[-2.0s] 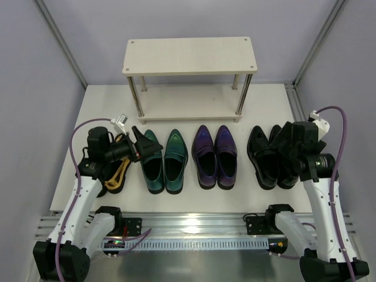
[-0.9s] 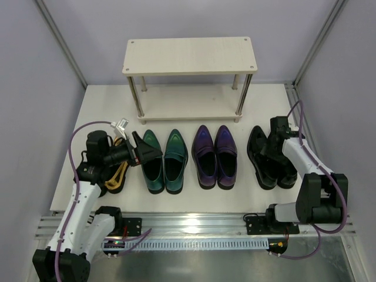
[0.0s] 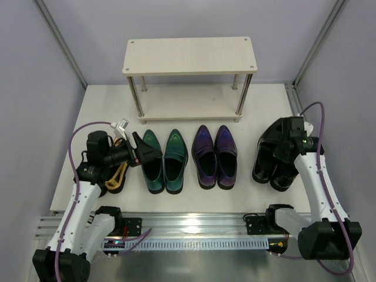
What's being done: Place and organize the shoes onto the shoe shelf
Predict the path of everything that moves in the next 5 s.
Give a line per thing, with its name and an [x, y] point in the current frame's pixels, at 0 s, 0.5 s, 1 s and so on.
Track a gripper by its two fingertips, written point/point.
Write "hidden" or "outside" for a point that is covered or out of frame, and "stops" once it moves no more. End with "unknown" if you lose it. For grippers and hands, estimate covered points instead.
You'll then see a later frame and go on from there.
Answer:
left black loafer: [269, 150] [273, 109] [259, 79] [232, 58] [216, 42] [217, 35] [213, 37] [211, 44] stops
right black loafer: [290, 159] [297, 115] [284, 83] [257, 58] [240, 40] [242, 34] [238, 35] [238, 43] stops
robot's left gripper: [153, 158]/[161, 153] [152, 157]/[161, 153] [151, 157]/[160, 152] [151, 157]/[160, 153] [151, 158]/[160, 153] [150, 160]/[160, 155] [149, 160]/[159, 156] [148, 161]/[159, 156] [147, 158]/[157, 152] [139, 84]/[140, 84] [179, 53]/[179, 53]
robot's right gripper: [280, 158]/[281, 158] [290, 121]/[292, 121] [267, 80]/[268, 80] [234, 52]/[235, 52] [234, 40]/[235, 40] [232, 38]/[233, 38] [228, 39]/[229, 39] [225, 21]/[236, 23] [237, 15]/[255, 18] [303, 36]/[304, 36] [275, 39]/[275, 40]

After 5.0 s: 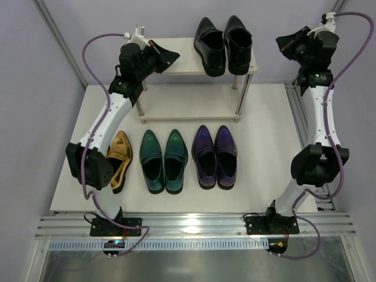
left gold loafer: [98, 166] [98, 166] [98, 166] [98, 166] [98, 166] [98, 166] [98, 166] [98, 165] [102, 166] [93, 148] [93, 130]
right gold loafer: [117, 162] [117, 162] [117, 162] [117, 162] [117, 162] [117, 162] [117, 162] [119, 162] [122, 160] [109, 138] [111, 118]
robot's left gripper: [178, 55]/[178, 54] [187, 50]/[187, 50] [203, 56]/[203, 56] [165, 65]/[176, 61] [130, 129]/[152, 123] [96, 143]/[121, 138] [99, 162]/[121, 159] [106, 170]/[111, 169] [111, 170]/[112, 170] [101, 150]/[101, 150] [102, 129]/[102, 128]
robot's right gripper: [276, 39]/[277, 39] [257, 41]/[257, 41] [246, 47]/[246, 47] [288, 50]/[288, 51] [264, 96]/[279, 101] [229, 145]/[244, 143] [224, 156]/[237, 152] [224, 162]/[236, 157] [223, 162]/[236, 158] [224, 159]/[238, 156] [228, 150]/[243, 149]

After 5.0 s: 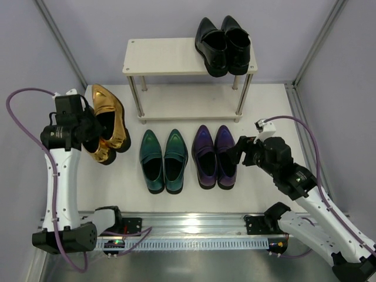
left gold loafer: [93, 130] [113, 79] [142, 62] [146, 51] [144, 40] [142, 35] [141, 35] [142, 44] stops
right gold loafer: [111, 118] [136, 70] [166, 57] [170, 50] [170, 41] [170, 36] [169, 35] [168, 43] stops
robot's left gripper: [102, 129]/[102, 128] [120, 79]/[120, 78] [149, 60]/[150, 60] [155, 51]/[156, 51] [155, 38]/[155, 38] [153, 38]/[154, 38] [153, 36]/[154, 36] [153, 34]/[156, 34] [144, 13]/[150, 13] [122, 52]/[141, 50] [146, 131]/[160, 130]
robot's right gripper: [228, 150]/[243, 149] [229, 148]/[244, 147] [230, 147]/[246, 146] [230, 149]/[246, 148] [232, 149]/[248, 148] [233, 149]/[249, 148] [233, 150]/[249, 150] [235, 152]/[251, 151] [236, 152]/[252, 152] [231, 148]/[246, 147] [220, 146]/[235, 145]

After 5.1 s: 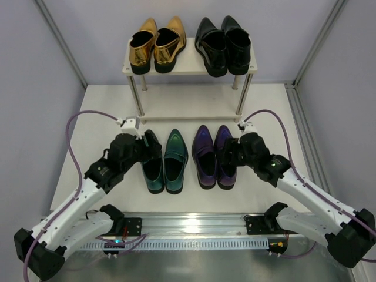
left purple loafer: [204, 157] [204, 157] [205, 163] [198, 144] [194, 120] [197, 102] [192, 98] [194, 96] [196, 99] stops
right purple loafer: [226, 157] [226, 157] [230, 161] [224, 139] [221, 115] [222, 100] [217, 97] [218, 95] [222, 98] stops
robot's left gripper: [146, 146]/[160, 145] [144, 153]/[158, 152] [146, 156]/[159, 155] [145, 156]/[158, 155] [141, 158]/[154, 157] [139, 159]/[152, 158] stops
robot's right gripper: [218, 156]/[233, 156] [210, 170]/[222, 170] [220, 173]/[222, 173] [219, 155]/[220, 155] [211, 129]/[212, 129] [212, 116]/[213, 116] [209, 105]/[210, 105] [210, 105]/[211, 105] [210, 101]/[219, 101] [208, 99]/[222, 99] [210, 93]/[225, 93]

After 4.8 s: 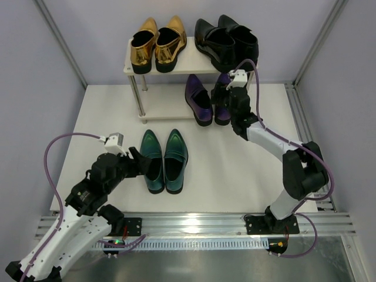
left green loafer: [152, 162] [152, 162] [152, 162] [152, 162] [152, 162] [152, 162] [152, 162] [154, 160] [153, 161] [150, 163] [152, 145]
right green loafer: [175, 162] [175, 162] [175, 162] [175, 162] [175, 162] [175, 162] [175, 162] [176, 162] [175, 164] [171, 165] [174, 147]
robot's left gripper: [137, 160]/[150, 159] [143, 164]/[156, 162] [157, 168]/[169, 168] [159, 169]/[172, 169] [158, 169]/[172, 169] [159, 169]/[172, 169] [159, 169]/[172, 170] [165, 170]/[166, 170] [163, 170]/[163, 170] [158, 173]/[159, 173] [160, 155]/[161, 155]
robot's right gripper: [212, 91]/[227, 92] [193, 125]/[208, 122] [215, 144]/[231, 144] [218, 150]/[234, 150] [218, 150]/[234, 151] [218, 151]/[234, 151] [219, 150]/[235, 151] stops

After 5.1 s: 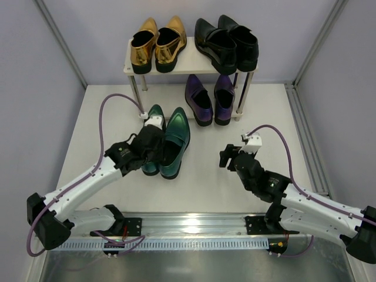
left gold loafer: [143, 45] [143, 45] [143, 45] [143, 42] [143, 38] [142, 38] [141, 38] [137, 37] [134, 36] stops
right gold loafer: [170, 44] [170, 44] [170, 44] [170, 42] [169, 39] stops
left green loafer: [153, 140] [159, 124] [155, 109] [158, 103] [157, 99] [155, 97] [156, 94] [157, 92] [158, 90] [157, 92] [154, 93]
right green loafer: [175, 143] [179, 129] [175, 110] [177, 104] [176, 99] [174, 99] [174, 96] stops
white two-tier shoe shelf: [190, 78] [190, 78] [190, 78] [189, 76] [187, 74] [187, 74] [186, 73] stops
robot's left gripper: [161, 151]/[161, 151] [165, 134]/[165, 135] [163, 117]/[164, 117] [165, 108]/[166, 108] [165, 104]/[166, 104] [164, 103]/[164, 103] [163, 100]/[164, 100] [162, 98]/[163, 98] [164, 97]/[165, 97] [164, 94]/[167, 94] [156, 95]/[175, 96]
robot's right gripper: [221, 152]/[237, 153] [223, 153]/[239, 154] [224, 154]/[240, 154] [226, 154]/[242, 155] [227, 154]/[242, 155] [226, 155]/[242, 155] [226, 156]/[242, 156] stops

